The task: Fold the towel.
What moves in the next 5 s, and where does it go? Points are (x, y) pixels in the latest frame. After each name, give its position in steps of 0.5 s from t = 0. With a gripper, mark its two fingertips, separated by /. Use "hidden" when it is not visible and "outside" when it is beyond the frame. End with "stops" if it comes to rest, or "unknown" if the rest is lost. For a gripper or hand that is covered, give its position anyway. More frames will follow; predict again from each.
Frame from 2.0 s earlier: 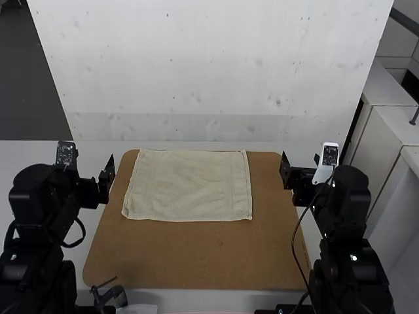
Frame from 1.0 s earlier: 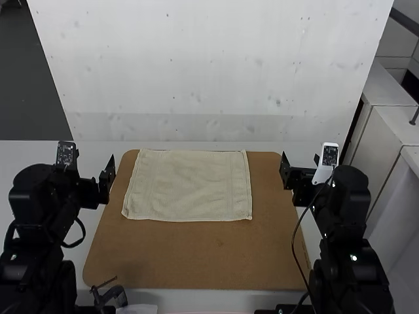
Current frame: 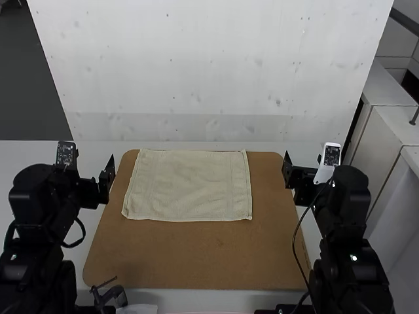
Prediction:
left gripper: (113, 154)/(69, 153) (113, 154)/(69, 153) (113, 154)/(69, 153) (115, 143)/(75, 143) (119, 141)/(82, 141) (124, 143)/(90, 143) (127, 145)/(94, 144) (134, 152)/(103, 148) (148, 154)/(120, 150) (151, 158)/(129, 157) (146, 159)/(136, 159)
right gripper: (287, 150)/(329, 154) (288, 150)/(330, 154) (288, 150)/(330, 154) (280, 147)/(318, 151) (262, 150)/(296, 153) (242, 156)/(271, 158) (234, 162)/(255, 163) (240, 159)/(244, 159) stops

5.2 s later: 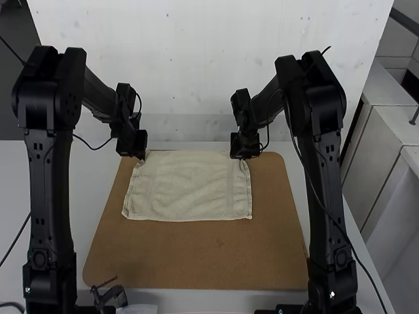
beige towel: (189, 185) (189, 180) (192, 167) (194, 167) (194, 174) (193, 182) (193, 185) (195, 188) stops
left gripper: (143, 160)/(139, 160) (146, 134)/(143, 134) (144, 127)/(140, 128) (141, 137)/(138, 137) (138, 152)/(135, 152) (136, 166)/(132, 166) (134, 179)/(130, 179) (136, 187)/(133, 187) (138, 185)/(135, 185) (142, 177)/(127, 176) (147, 169)/(117, 166)
right gripper: (240, 160)/(244, 160) (240, 156)/(243, 156) (242, 135)/(245, 135) (243, 139)/(247, 139) (246, 153)/(250, 153) (250, 169)/(253, 169) (251, 175)/(255, 175) (250, 181)/(254, 181) (251, 183)/(254, 183) (249, 182)/(258, 183) (247, 181)/(264, 183)

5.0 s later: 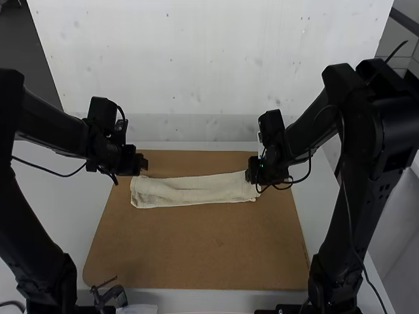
beige towel: (195, 189) (195, 190) (208, 188) (220, 186) (231, 184) (239, 182) (246, 180) (247, 179) (242, 178) stops
left gripper: (147, 169)/(117, 166) (142, 160)/(108, 157) (140, 156)/(106, 154) (138, 152)/(104, 150) (137, 151)/(103, 150) (137, 153)/(103, 152) (137, 156)/(103, 155) (135, 155)/(100, 155) stops
right gripper: (247, 181)/(264, 183) (247, 188)/(275, 190) (261, 185)/(279, 187) (274, 182)/(283, 183) (277, 178)/(280, 179) (266, 173)/(269, 173) (255, 167)/(258, 168) (237, 167)/(240, 167) (220, 171)/(223, 171) (211, 174)/(228, 172) (221, 156)/(230, 155)

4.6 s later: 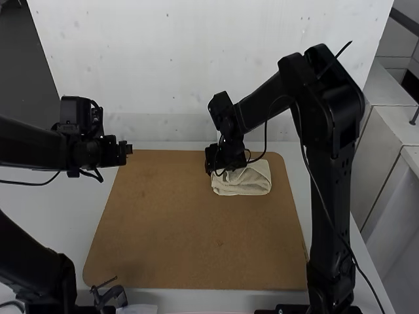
left gripper: (132, 152)/(98, 152) (132, 154)/(98, 154) (132, 154)/(98, 154) (132, 154)/(98, 154) (128, 147)/(94, 148) (123, 138)/(88, 139) (117, 131)/(79, 132) (111, 131)/(71, 131) (105, 131)/(62, 131) (100, 129)/(55, 129) (99, 130)/(54, 130)
right gripper: (209, 175)/(230, 172) (224, 151)/(230, 151) (218, 170)/(222, 169) (212, 178)/(218, 177) (220, 157)/(237, 157) (247, 140)/(275, 142) (277, 136)/(309, 139) (280, 135)/(315, 139) (283, 135)/(322, 138) (286, 133)/(329, 136) (302, 132)/(346, 137)

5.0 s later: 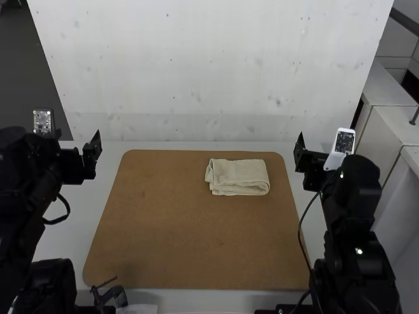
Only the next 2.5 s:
left gripper: (99, 130)/(54, 130) (98, 126)/(52, 126) (107, 135)/(62, 135) (114, 154)/(71, 152) stops
right gripper: (302, 132)/(346, 137) (297, 139)/(341, 145) (295, 140)/(339, 146) (294, 139)/(338, 145) (291, 144)/(335, 149) (289, 148)/(332, 152)

